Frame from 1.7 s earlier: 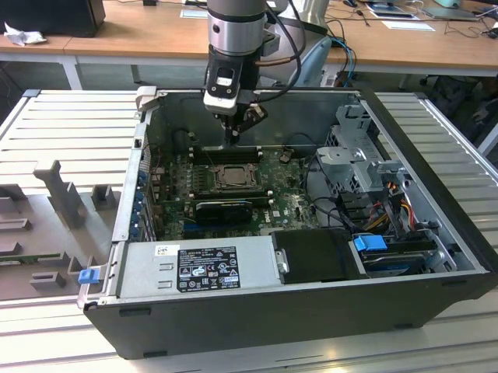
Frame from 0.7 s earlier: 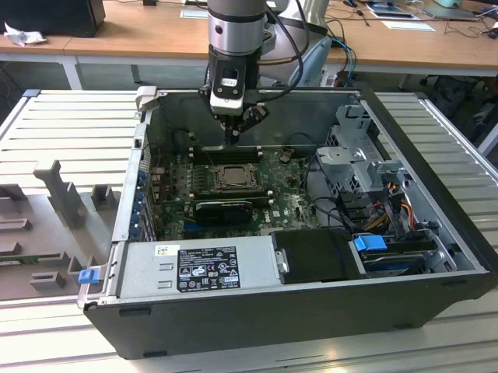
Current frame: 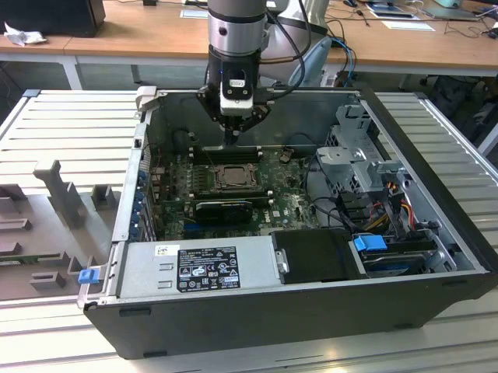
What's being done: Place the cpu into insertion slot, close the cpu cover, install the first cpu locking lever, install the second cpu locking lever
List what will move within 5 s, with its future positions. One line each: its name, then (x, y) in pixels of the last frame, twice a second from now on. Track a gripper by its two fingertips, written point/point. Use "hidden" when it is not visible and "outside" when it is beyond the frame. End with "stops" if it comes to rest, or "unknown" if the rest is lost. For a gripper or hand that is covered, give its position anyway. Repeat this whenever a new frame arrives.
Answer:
gripper: (231, 144)/(231, 144) (230, 144)/(230, 144) (230, 144)/(229, 144) (229, 145)/(229, 145) (229, 145)/(229, 145) (229, 145)/(229, 145) (229, 145)/(228, 145) (228, 145)/(228, 145) (227, 147)/(227, 147) (226, 149)/(226, 149) (221, 149)/(221, 149)

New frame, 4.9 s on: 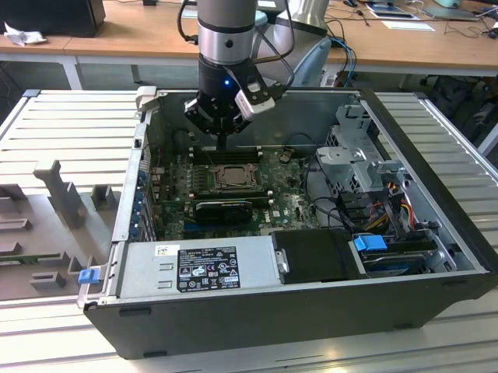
gripper: (222, 149)/(222, 149) (218, 149)/(218, 149) (216, 150)/(216, 150) (212, 152)/(211, 152) (211, 153)/(210, 153) (205, 153)/(204, 153) (199, 153)/(199, 153) (196, 152)/(196, 152) (195, 149)/(195, 149) stops

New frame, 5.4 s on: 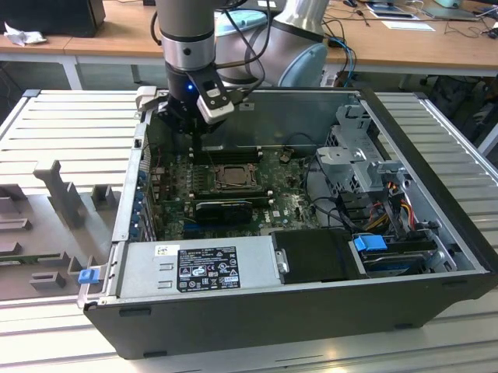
metal cpu locking lever: (211, 158) (211, 157) (212, 157) (212, 157) (213, 157) (214, 157) (214, 157) (216, 156) (223, 157) (227, 157) (227, 157)
gripper: (198, 148)/(197, 148) (199, 148)/(198, 148) (200, 148)/(199, 148) (201, 148)/(201, 148) (203, 148)/(203, 148) (206, 148)/(206, 148) (208, 148)/(208, 148) (212, 148)/(211, 148) (217, 149)/(217, 149) (228, 150)/(227, 150) (228, 150)/(228, 150)

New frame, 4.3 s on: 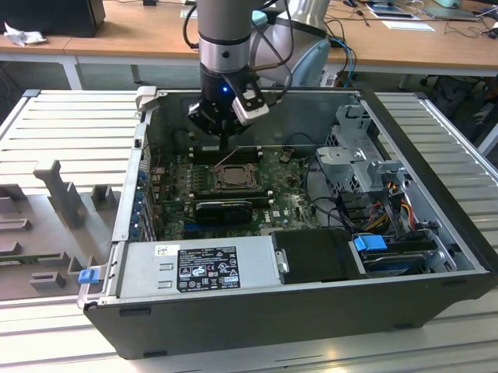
gripper: (223, 149)/(222, 149) (228, 149)/(228, 149) (228, 151)/(228, 151) (228, 151)/(228, 151) (230, 151)/(230, 151) (232, 151)/(231, 151) (233, 152)/(233, 152) (235, 153)/(235, 153) (236, 155)/(236, 155) (239, 156)/(238, 156) (240, 158)/(240, 158)

